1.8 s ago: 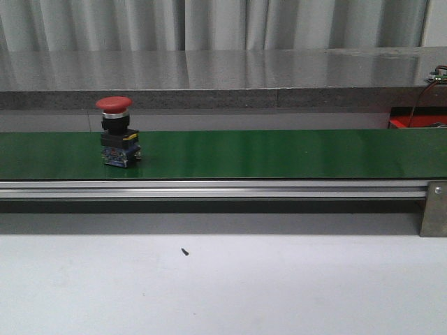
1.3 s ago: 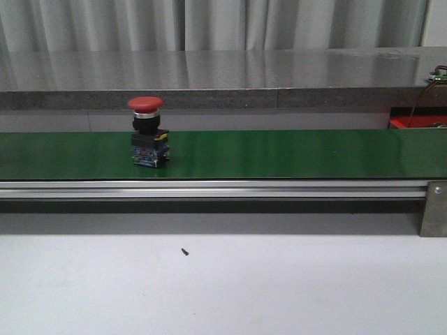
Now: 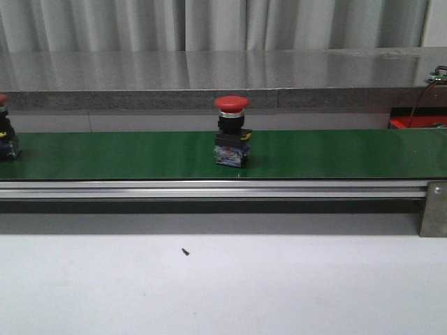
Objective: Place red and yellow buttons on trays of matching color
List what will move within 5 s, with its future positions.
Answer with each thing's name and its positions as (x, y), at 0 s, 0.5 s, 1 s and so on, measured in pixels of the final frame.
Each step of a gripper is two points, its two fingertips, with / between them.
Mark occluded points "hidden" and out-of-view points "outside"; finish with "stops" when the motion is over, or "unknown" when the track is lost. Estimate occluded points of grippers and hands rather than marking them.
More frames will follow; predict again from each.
red push button: (233, 132) (264, 131) (295, 131) (327, 131) (357, 131) (375, 131) hidden hidden hidden hidden hidden
red push button: (1, 128) (27, 128) (54, 128) (83, 127) (113, 127) (143, 127) (172, 126) (202, 126) (232, 126) (262, 126) (292, 126)
robot's right gripper: outside outside outside (401, 55)/outside (351, 110)/(388, 109) (367, 113)/(387, 110) outside outside outside outside outside

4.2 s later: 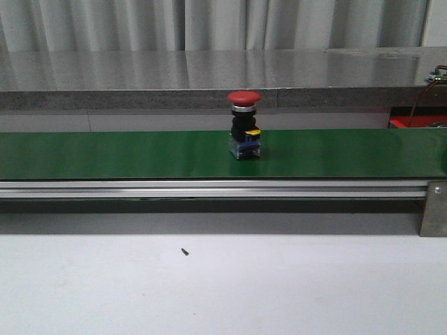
red push button: (244, 126) (273, 126) (305, 126) (337, 125) (368, 125) (398, 121) (416, 114) hidden hidden hidden hidden
robot's right gripper: outside outside outside (394, 88)/(427, 86) (372, 108)/(403, 105) (370, 123)/(391, 120) outside outside outside outside outside

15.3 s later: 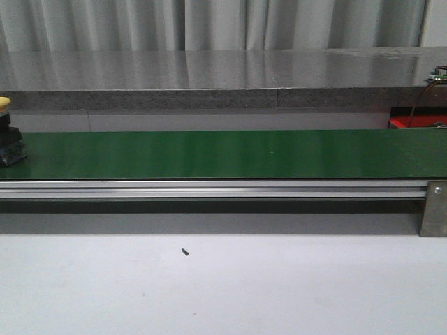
yellow push button: (3, 133) (29, 132) (57, 131) (89, 131) (121, 131) (153, 131) (183, 130) (213, 130) (243, 130) (274, 130) (306, 130)
yellow push button: hidden hidden hidden hidden hidden hidden hidden hidden hidden (5, 128) (29, 128)

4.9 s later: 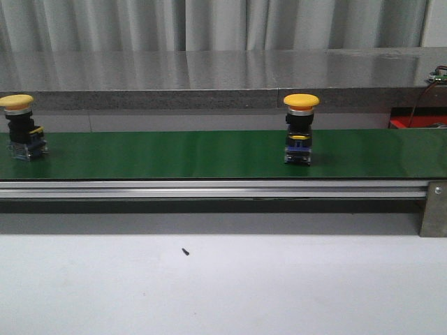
yellow push button: (300, 130) (332, 129) (365, 128) hidden hidden hidden hidden hidden hidden hidden hidden
yellow push button: (24, 128) (52, 128) (81, 127) (111, 127) (141, 127) (170, 127) (200, 127) (230, 126) (260, 126) (291, 125) (320, 124)
robot's right gripper: outside outside outside (399, 93)/(441, 97) (404, 118)/(429, 120) outside outside outside outside (427, 63)/outside (356, 91)/(379, 92)

